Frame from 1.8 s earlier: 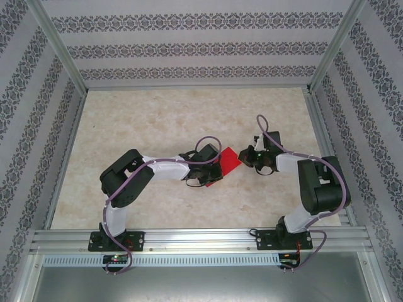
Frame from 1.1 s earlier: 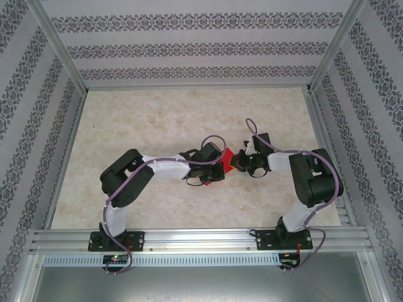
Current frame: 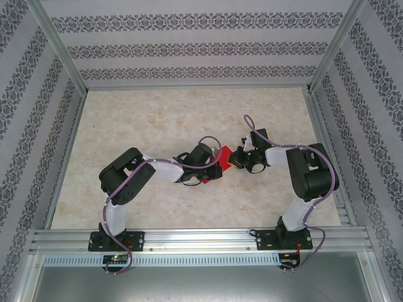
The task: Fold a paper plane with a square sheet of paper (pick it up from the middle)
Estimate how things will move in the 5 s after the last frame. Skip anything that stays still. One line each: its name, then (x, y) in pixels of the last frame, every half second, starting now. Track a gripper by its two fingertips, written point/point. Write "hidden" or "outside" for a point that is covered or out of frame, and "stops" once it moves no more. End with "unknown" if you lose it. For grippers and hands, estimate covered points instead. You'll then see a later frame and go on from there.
red paper sheet: (215, 165) (215, 164) (215, 164) (215, 164) (215, 164) (215, 164) (215, 164) (215, 164) (211, 164) (197, 166) (197, 166)
robot's left gripper: (220, 174)/(221, 174) (214, 179)/(215, 179) (209, 183)/(209, 183) (212, 176)/(213, 176) (215, 176)/(215, 176) (209, 182)/(209, 182) (188, 168)/(195, 166) (164, 163)/(183, 156) (165, 165)/(185, 158) (173, 173)/(188, 167) (179, 180)/(193, 173)
robot's right gripper: (227, 162)/(227, 162) (227, 162)/(227, 162) (227, 162)/(227, 162) (227, 162)/(227, 162) (227, 162)/(227, 162) (227, 162)/(227, 162) (228, 158)/(229, 159) (225, 153)/(231, 155) (217, 154)/(223, 156) (201, 152)/(207, 153) (200, 152)/(205, 153)

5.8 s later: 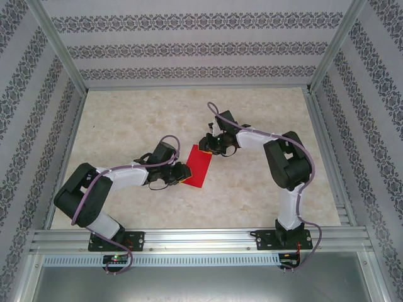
robot's left gripper: (187, 178)/(191, 176) (186, 180)/(190, 178) (186, 179)/(190, 177) (193, 174)/(197, 171) (195, 170)/(201, 166) (194, 173)/(200, 169) (194, 173)/(199, 169) (194, 172)/(199, 169) (195, 172)/(199, 169) (197, 171)/(200, 167) (201, 169)/(205, 166)
robot's right gripper: (199, 150)/(203, 151) (199, 162)/(201, 163) (202, 170)/(203, 170) (203, 172)/(204, 172) (203, 172)/(204, 173) (203, 171)/(204, 172) (203, 163)/(208, 166) (201, 169)/(205, 171) (202, 171)/(203, 172) (205, 170)/(205, 170) (206, 169)/(206, 169)

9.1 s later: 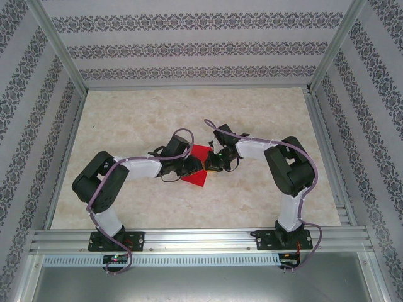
robot's left gripper: (198, 170)/(202, 169) (195, 171)/(198, 169) (194, 172)/(197, 170) (194, 168)/(198, 167) (189, 166)/(193, 164) (186, 157)/(190, 156) (193, 168)/(194, 167) stops
robot's right gripper: (206, 170)/(207, 171) (206, 171)/(207, 171) (207, 171)/(208, 171) (207, 171)/(208, 171) (207, 171)/(208, 171) (207, 171)/(208, 171) (206, 171)/(207, 171) (206, 167)/(208, 167) (200, 177)/(200, 177) (198, 183)/(198, 183) (199, 184)/(199, 184)

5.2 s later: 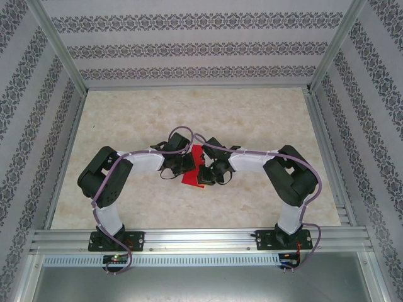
robot's right gripper: (199, 184)/(199, 184) (197, 179)/(197, 179) (202, 184)/(202, 184) (205, 184)/(206, 184) (200, 180)/(200, 180) (208, 186)/(208, 186) (209, 170)/(210, 170) (208, 169)/(209, 169) (211, 168)/(216, 170) (210, 169)/(210, 169) (209, 166)/(212, 167)

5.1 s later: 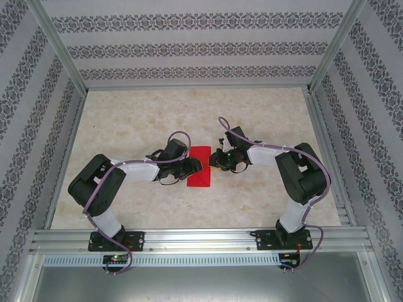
red paper sheet: (199, 166) (199, 166) (199, 166) (200, 165) (200, 165) (201, 165) (197, 161) (188, 152) (178, 142) (183, 142) (191, 143)
robot's left gripper: (193, 173)/(200, 169) (194, 173)/(200, 170) (194, 174)/(199, 171) (195, 173)/(199, 171) (196, 173)/(199, 171) (196, 173)/(202, 169) (200, 169)/(204, 167) (202, 167)/(203, 167) (188, 145)/(189, 144) (187, 151)/(188, 152) (190, 160)/(191, 161)
robot's right gripper: (208, 165)/(212, 167) (206, 166)/(209, 168) (203, 166)/(209, 168) (203, 165)/(208, 168) (203, 164)/(208, 166) (210, 165)/(210, 165) (210, 166)/(211, 166) (217, 153)/(227, 159) (235, 140)/(252, 149) (248, 145)/(264, 157) (252, 149)/(268, 163)

